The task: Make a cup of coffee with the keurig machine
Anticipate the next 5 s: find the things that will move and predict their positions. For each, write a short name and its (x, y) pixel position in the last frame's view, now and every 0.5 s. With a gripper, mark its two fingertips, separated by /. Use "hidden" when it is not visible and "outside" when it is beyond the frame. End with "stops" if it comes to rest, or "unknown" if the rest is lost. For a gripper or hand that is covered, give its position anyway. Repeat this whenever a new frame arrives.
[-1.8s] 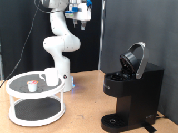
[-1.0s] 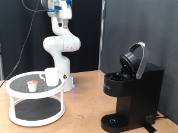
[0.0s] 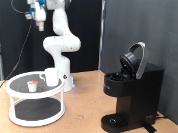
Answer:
white coffee pod with orange top: (32, 86) (32, 86) (32, 86) (32, 86) (32, 86) (32, 86) (32, 86) (32, 86) (32, 86) (29, 79) (33, 75)
gripper: (39, 29)/(40, 31) (28, 31)/(29, 32) (28, 40)/(29, 43) (29, 57)/(29, 60) (29, 62)/(29, 65) (29, 72)/(28, 76) (31, 80)/(31, 85) (33, 83)/(33, 88) (33, 84)/(33, 87) (30, 78)/(30, 80) (33, 73)/(32, 75)

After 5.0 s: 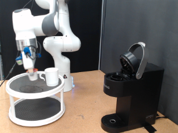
white coffee pod with orange top: (33, 75) (48, 70) (65, 63) (83, 51) (90, 48) (102, 40) (109, 38) (112, 47) (113, 57) (114, 64) (115, 71)
gripper: (33, 73)/(32, 75) (54, 67)/(54, 69) (64, 62)/(65, 63) (84, 51)/(85, 51) (88, 48)/(89, 48) (102, 39)/(104, 39) (106, 37)/(108, 37) (111, 48)/(114, 48) (111, 57)/(114, 58) (113, 65)/(116, 66) (113, 70)/(116, 71)

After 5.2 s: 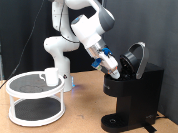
white coffee pod with orange top: (114, 73) (116, 75) (117, 78) stops
gripper: (113, 72)/(115, 73) (113, 73)/(116, 74) (112, 69)/(118, 71) (109, 62)/(114, 63) (114, 47)/(119, 47) (114, 33)/(119, 32) (125, 24)/(131, 23) (139, 23)/(147, 22) (148, 27)/(158, 27) (158, 31)/(169, 32) (161, 33)/(170, 34)

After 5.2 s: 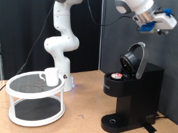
black Keurig lid with silver handle: (134, 61) (134, 61) (133, 61) (130, 62) (125, 65) (123, 69) (123, 71) (122, 73) stops
gripper: (160, 34)/(165, 34) (150, 37)/(151, 37) (141, 41)/(141, 41) (133, 41)/(133, 41) (120, 49)/(120, 49) (110, 58)/(110, 58) (104, 68)/(104, 68) (102, 77)/(102, 77) (102, 78)/(102, 78) (100, 74)/(100, 74) (102, 67)/(102, 67)

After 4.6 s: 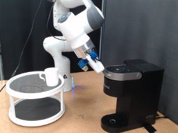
gripper: (100, 74)/(100, 74) (103, 66)/(103, 66) (105, 65)/(105, 65) (105, 68)/(105, 68) (104, 69)/(104, 69) (105, 68)/(105, 68) (104, 64)/(104, 64) (97, 65)/(97, 65) (87, 61)/(87, 61) (82, 60)/(82, 60) (66, 59)/(66, 59)

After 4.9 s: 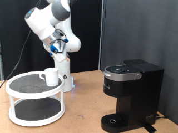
white mug: (51, 77) (51, 77) (51, 77) (51, 77) (51, 77) (51, 77) (51, 77) (53, 75) (55, 73) (57, 72) (58, 71)
gripper: (69, 60)/(69, 60) (64, 59)/(64, 59) (54, 56)/(54, 56) (46, 51)/(46, 51) (43, 53)/(43, 53) (40, 60)/(39, 62) (42, 66)/(40, 71) (47, 70)/(47, 76) (49, 72)/(49, 75) (49, 73)/(49, 73) (49, 73)/(49, 73)

